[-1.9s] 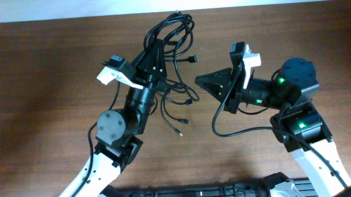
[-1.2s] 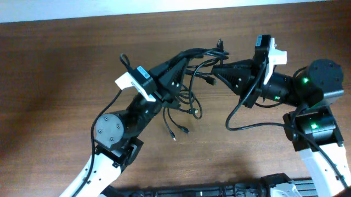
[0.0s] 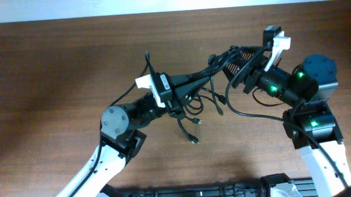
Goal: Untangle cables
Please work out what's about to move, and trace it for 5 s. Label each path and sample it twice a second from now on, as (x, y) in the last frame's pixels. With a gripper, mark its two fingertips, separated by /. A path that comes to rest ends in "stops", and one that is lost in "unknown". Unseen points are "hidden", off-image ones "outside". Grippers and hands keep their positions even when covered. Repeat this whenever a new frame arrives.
thick black cable: (220, 68) (213, 62) (217, 74) (224, 85) (230, 65) (239, 64) (247, 58) (240, 66) (222, 59) (226, 70) (214, 56)
thin black cable: (195, 108) (192, 103) (192, 107) (198, 113) (207, 104) (213, 113) (211, 115) (206, 109) (178, 68) (162, 59) (156, 59)
thin black cable: (191, 111) (188, 106) (187, 110) (193, 115) (202, 107) (206, 118) (202, 120) (196, 114) (172, 71) (156, 57) (149, 59)
robot's left gripper: (209, 75)/(210, 77) (189, 51)/(190, 52) (208, 72)/(209, 73) (199, 55)/(218, 91) (196, 53)/(217, 85) (227, 100)/(228, 108) (227, 103)/(227, 103) (229, 110)/(229, 110) (195, 59)/(195, 59) (194, 57)/(194, 57) (183, 46)/(183, 46)
robot's right gripper: (218, 56)/(230, 48) (224, 63)/(237, 62) (232, 71)/(254, 50) (238, 66)/(238, 66) (244, 57)/(244, 57) (249, 51)/(250, 51) (259, 41)/(259, 41) (249, 75)/(258, 60) (230, 92)/(251, 71) (221, 120)/(237, 83) (228, 100)/(254, 74)

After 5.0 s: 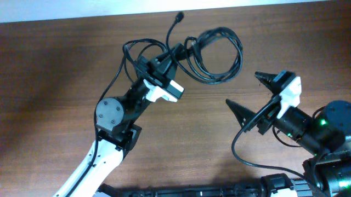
thick black cable: (214, 56) (214, 54) (218, 59) (223, 64) (225, 74) (222, 103) (219, 104) (217, 87) (224, 96) (236, 97) (239, 93)
thin black cable: (156, 59) (167, 63) (175, 70) (183, 77) (189, 84) (185, 91) (177, 89) (167, 81) (175, 83) (186, 78) (187, 75)
thin black cable: (149, 59) (161, 66) (169, 72) (177, 78) (183, 84) (180, 89) (171, 87) (159, 81) (167, 81) (179, 76) (180, 74)
robot's left gripper: (183, 46)/(183, 46) (186, 47)/(186, 47) (194, 52)/(194, 52) (215, 77)/(215, 77) (222, 88)/(222, 88) (201, 106)/(201, 106) (207, 83)/(207, 83) (199, 74)/(199, 74) (209, 86)/(209, 86) (215, 82)/(215, 82) (228, 80)/(228, 80)
robot's right gripper: (228, 100)/(254, 74) (239, 74)/(249, 61) (234, 83)/(234, 83) (232, 77)/(233, 73) (232, 76)/(232, 76) (232, 94)/(232, 94) (239, 78)/(262, 61) (230, 97)/(257, 75) (222, 129)/(231, 93) (221, 129)/(228, 94) (217, 114)/(219, 101)

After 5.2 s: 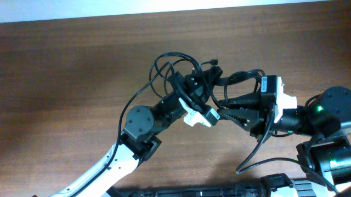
thick black cable: (237, 89) (231, 106) (225, 123) (223, 138) (231, 148) (233, 144) (233, 141) (233, 136) (233, 129) (227, 122) (220, 111)
thin black cable: (184, 74) (180, 85) (177, 96) (179, 104) (199, 107) (200, 103) (202, 102) (201, 102) (196, 108) (184, 113) (173, 109)
thin black cable: (177, 73) (173, 83) (170, 94) (171, 101) (192, 102) (194, 97) (197, 97) (195, 97) (189, 103) (177, 110) (164, 106)
robot's left gripper: (221, 69)/(221, 69) (212, 87)/(212, 87) (174, 91)/(174, 91) (213, 113)/(213, 113) (228, 124)/(228, 124) (230, 120)/(230, 120) (235, 118)/(235, 118) (232, 116)/(232, 116) (232, 116)/(232, 116) (208, 123)/(208, 123) (186, 114)/(186, 114)
robot's right gripper: (217, 110)/(218, 104) (223, 89)/(223, 87) (237, 73)/(245, 67) (231, 123)/(235, 114) (227, 145)/(234, 123) (229, 140)/(232, 131) (228, 137)/(230, 130) (229, 121)/(229, 121) (243, 98)/(244, 97) (246, 93)/(247, 92) (294, 75)/(305, 74)

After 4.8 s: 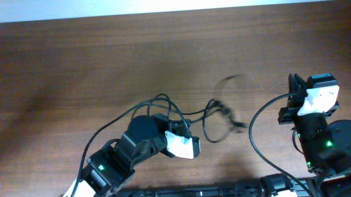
thick black cable: (218, 118) (222, 101) (225, 105) (197, 100) (169, 98) (151, 105) (134, 111) (131, 112) (161, 96) (211, 68) (285, 50)
thin black cable: (173, 115) (173, 99) (175, 100) (168, 97) (156, 95) (141, 100) (126, 106) (123, 107) (138, 103) (163, 97) (191, 99)
thin black cable: (165, 113) (164, 95) (166, 93) (158, 90) (146, 87) (135, 87) (124, 87) (122, 86) (129, 84) (141, 80) (150, 83)
robot's left gripper: (189, 121)/(189, 121) (195, 95)/(195, 95) (207, 101)/(207, 101) (133, 59)/(133, 59) (219, 96)/(219, 96) (102, 45)/(110, 44) (82, 69)/(119, 67) (53, 117)/(86, 107) (55, 121)/(88, 111) stops
robot's right gripper: (293, 75)/(295, 75) (265, 90)/(293, 84) (236, 93)/(262, 82) (267, 82)/(301, 88) (207, 108)/(221, 85) (236, 91)/(264, 88) (215, 91)/(237, 83) (152, 123)/(165, 108) (125, 158)/(130, 148) (258, 44)/(258, 44) outside

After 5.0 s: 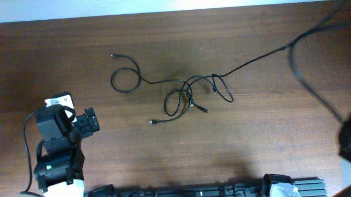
thick black cable: (285, 50) (310, 68) (307, 80) (307, 80) (309, 59) (313, 23) (321, 103) (344, 140) (346, 112) (346, 126) (346, 126)
thin black cable: (191, 99) (241, 97) (246, 95) (246, 95) (249, 89) (254, 78) (256, 94) stops
thin black cable: (150, 83) (179, 87) (182, 90) stops
robot's right gripper: outside outside outside (322, 51)/(350, 57) (283, 45)/(297, 57) outside outside outside outside (230, 77)/(249, 89) (246, 98)/(246, 98)

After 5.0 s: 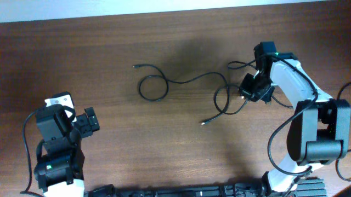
thin black cable: (256, 95) (346, 36) (324, 57) stops
thin black cable: (182, 89) (182, 89) (182, 89) (182, 89) (193, 78) (248, 35) (291, 49) (280, 60) stops
robot's right gripper: (246, 98)/(246, 98) outside (308, 44)/(332, 57) (190, 79)/(201, 58) (189, 92)/(189, 92) (287, 17)/(287, 17) (295, 13)/(317, 26) (265, 32)/(303, 35) (229, 100)/(261, 94) (229, 90)/(258, 81) (230, 116)/(256, 108)

